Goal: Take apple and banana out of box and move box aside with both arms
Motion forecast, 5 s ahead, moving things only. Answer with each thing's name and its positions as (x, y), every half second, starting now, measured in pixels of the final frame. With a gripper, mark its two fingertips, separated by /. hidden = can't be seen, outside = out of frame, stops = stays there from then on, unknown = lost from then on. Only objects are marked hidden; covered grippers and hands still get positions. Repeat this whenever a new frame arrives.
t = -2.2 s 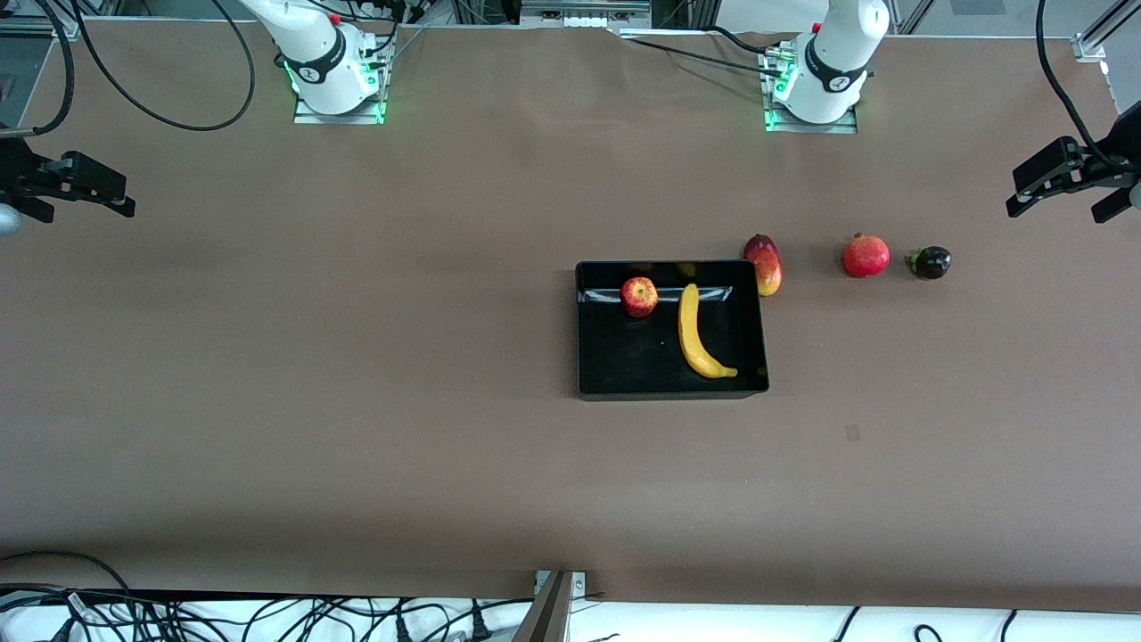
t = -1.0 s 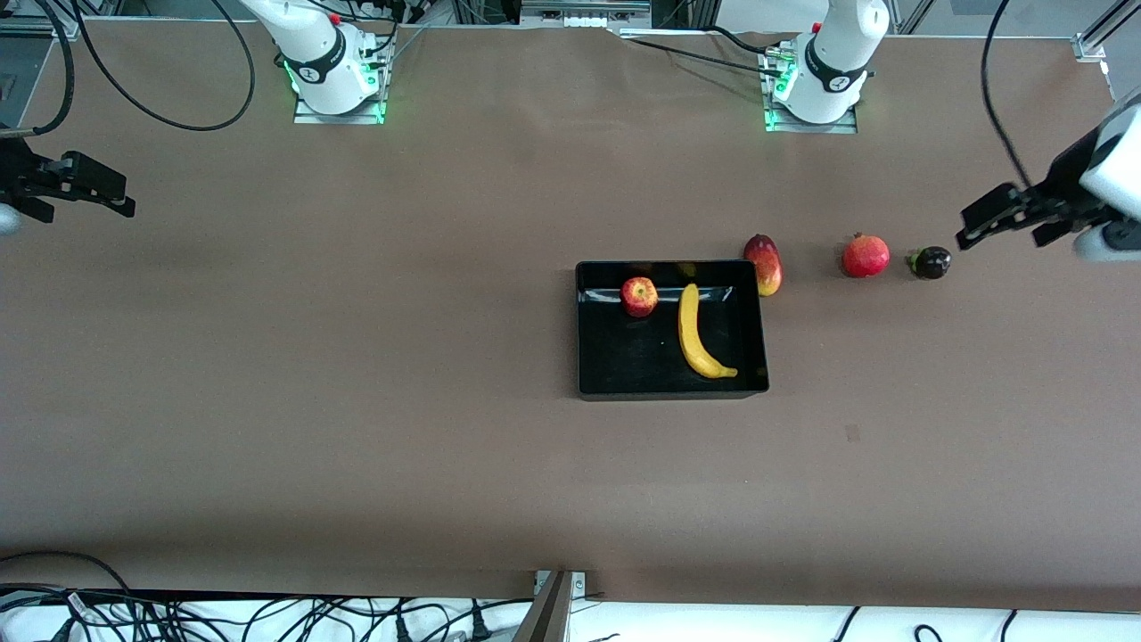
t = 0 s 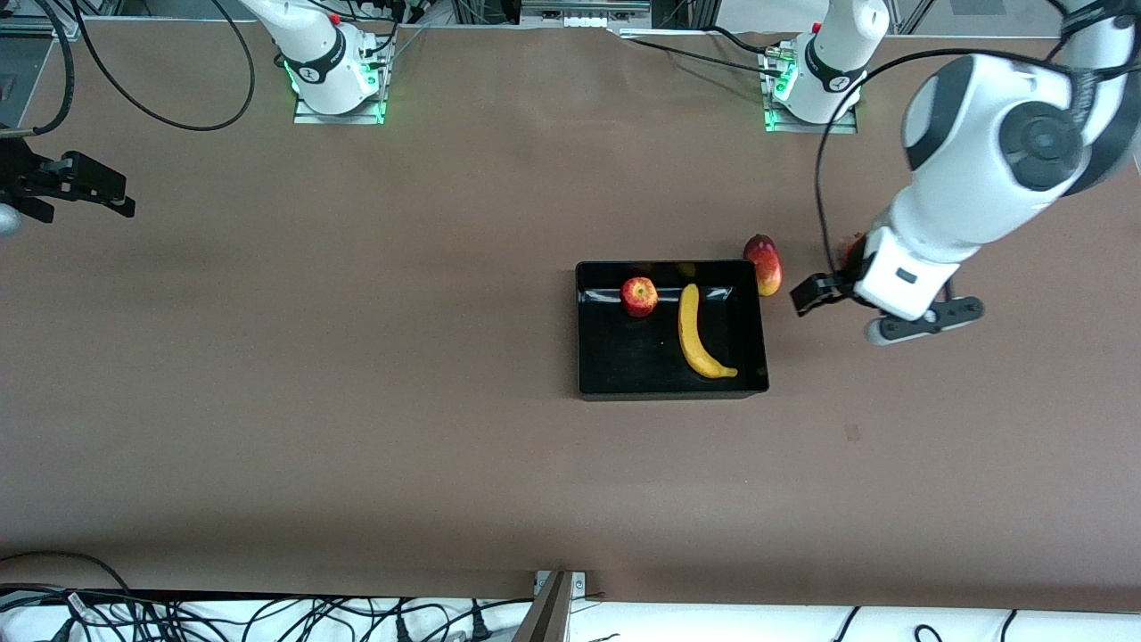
red-yellow apple: (638, 296) (638, 296) (638, 296) (638, 296) (638, 296) hidden hidden hidden (727, 305) (811, 314) (866, 345)
robot's left gripper: (799, 310)/(855, 296) (702, 322)/(751, 302) (656, 330)/(698, 308) (638, 322)/(679, 303) (622, 317)/(663, 299) (614, 305)/(655, 289) (621, 303)/(649, 292) (628, 301)/(658, 290) (696, 299)/(732, 288) (796, 311)/(834, 306) (856, 347)/(891, 346)

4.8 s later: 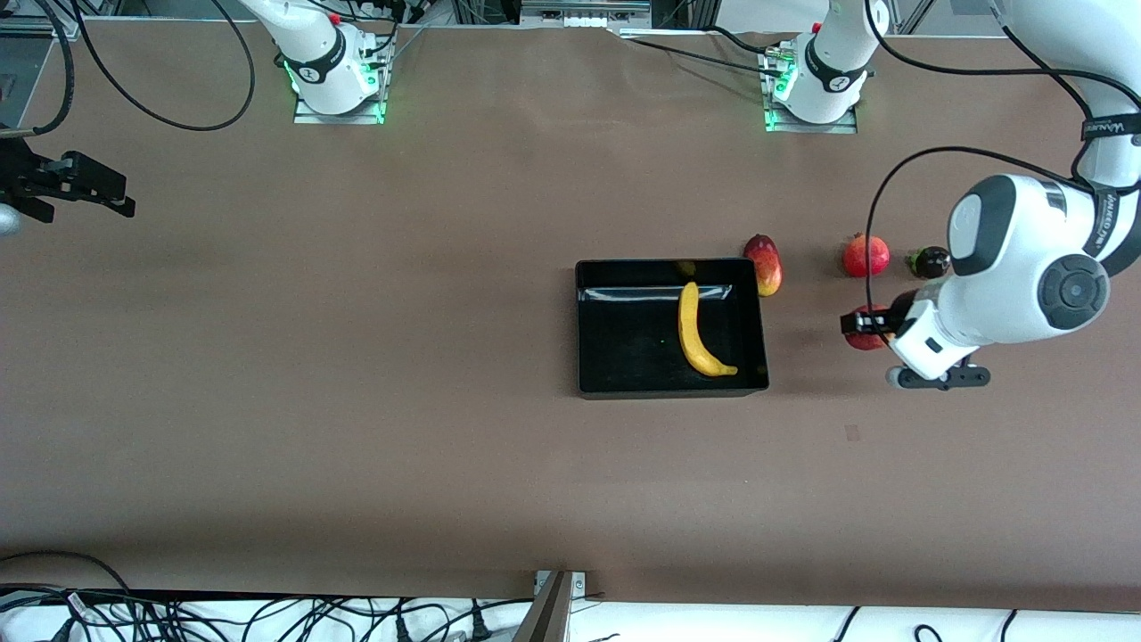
red-yellow apple: (866, 328) (865, 374) (848, 371) stops
robot's left gripper: (843, 327)/(879, 326) (845, 376)/(878, 374) (826, 370)/(858, 370) (824, 370)/(855, 370) (824, 370)/(866, 370) (838, 373)/(885, 369) (780, 361)/(828, 347) (701, 334)/(748, 321) (681, 340)/(726, 327) (677, 347)/(720, 334) (678, 348)/(715, 336)

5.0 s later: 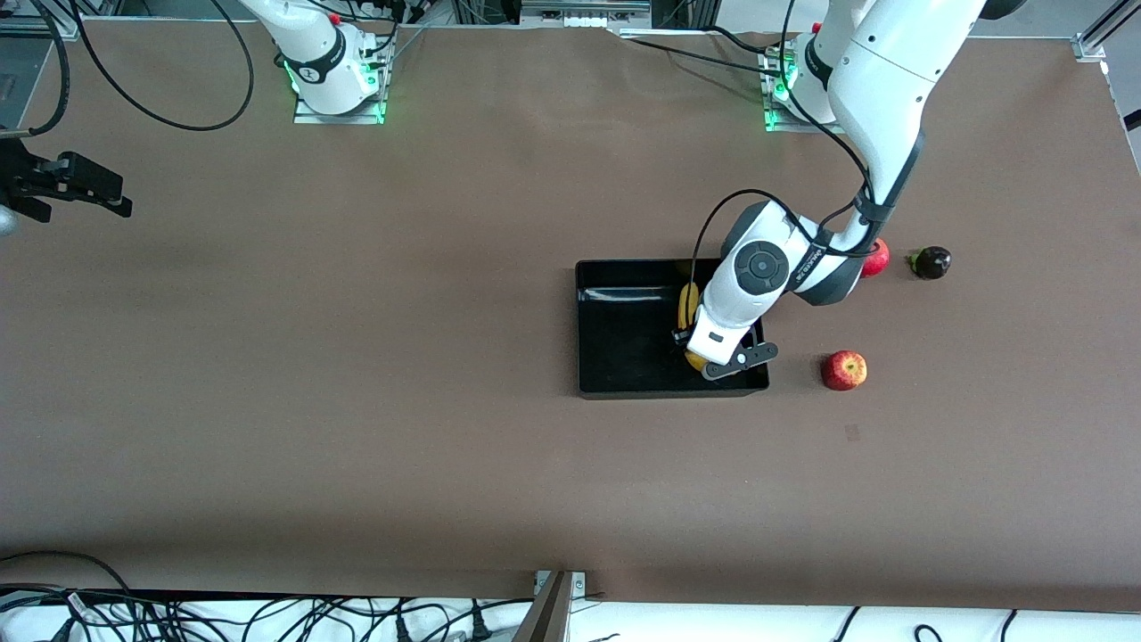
yellow banana: (699, 335) (701, 334) (708, 327) (725, 308) (806, 308) (914, 331) (948, 360) (930, 377) (920, 378) stops
robot's left gripper: (677, 348)/(715, 335) (688, 347)/(704, 342) (694, 346)/(711, 341) (699, 325)/(717, 318) (781, 322)/(801, 318) (910, 333)/(931, 333) (919, 366)/(939, 366) (912, 382)/(930, 382) (899, 382)/(916, 382) (894, 385)/(911, 385) (885, 384)/(927, 384)
robot's right gripper: (50, 214)/(126, 210) (50, 214)/(126, 210) (50, 214)/(126, 210) (50, 214)/(126, 210) (59, 214)/(133, 209) (135, 230)/(205, 218) (289, 270)/(352, 252) (468, 306)/(523, 297) (548, 299)/(598, 293) (567, 314)/(591, 311) (581, 319)/(583, 319)

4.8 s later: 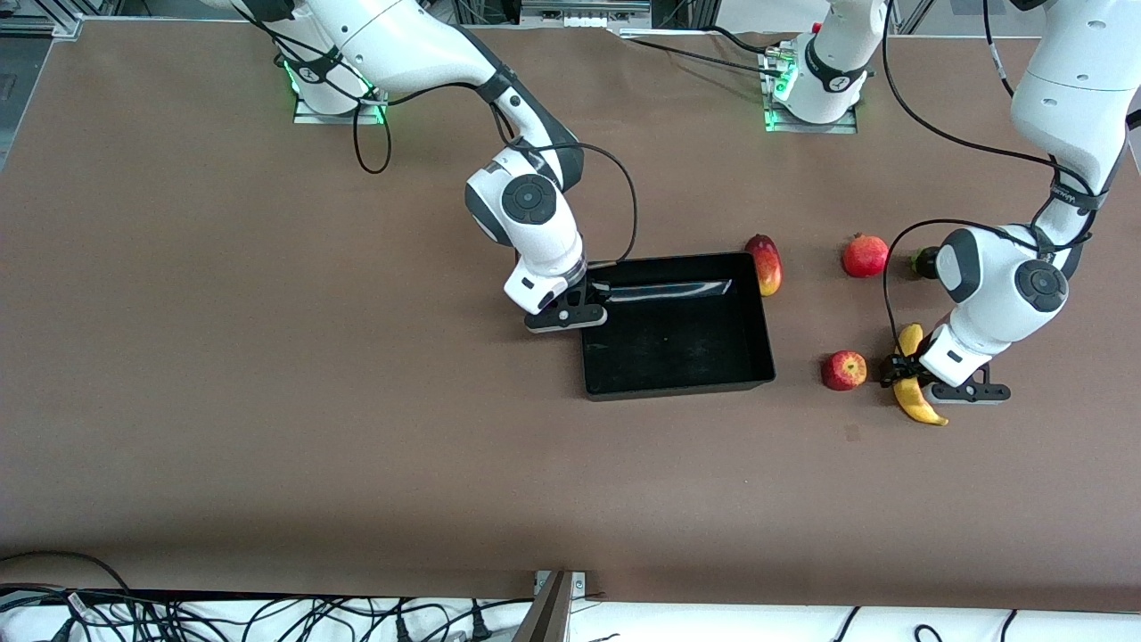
black plastic box: (676, 326) (655, 350) (574, 353) (483, 346) (392, 338) (334, 334) stops
robot's left gripper: (885, 384)/(917, 384) (897, 367)/(946, 369) (906, 343)/(963, 345) (913, 300)/(976, 302) (950, 265)/(1018, 267) (953, 263)/(1022, 266) (956, 258)/(1026, 262) stops
robot's right gripper: (581, 318)/(584, 317) (561, 339)/(563, 339) (465, 334)/(468, 334) (330, 342)/(333, 342) (237, 323)/(240, 323) (244, 313)/(253, 313) (206, 285)/(252, 284) (104, 230)/(168, 226) (89, 216)/(160, 215) (22, 205)/(97, 208) (50, 194)/(124, 195)

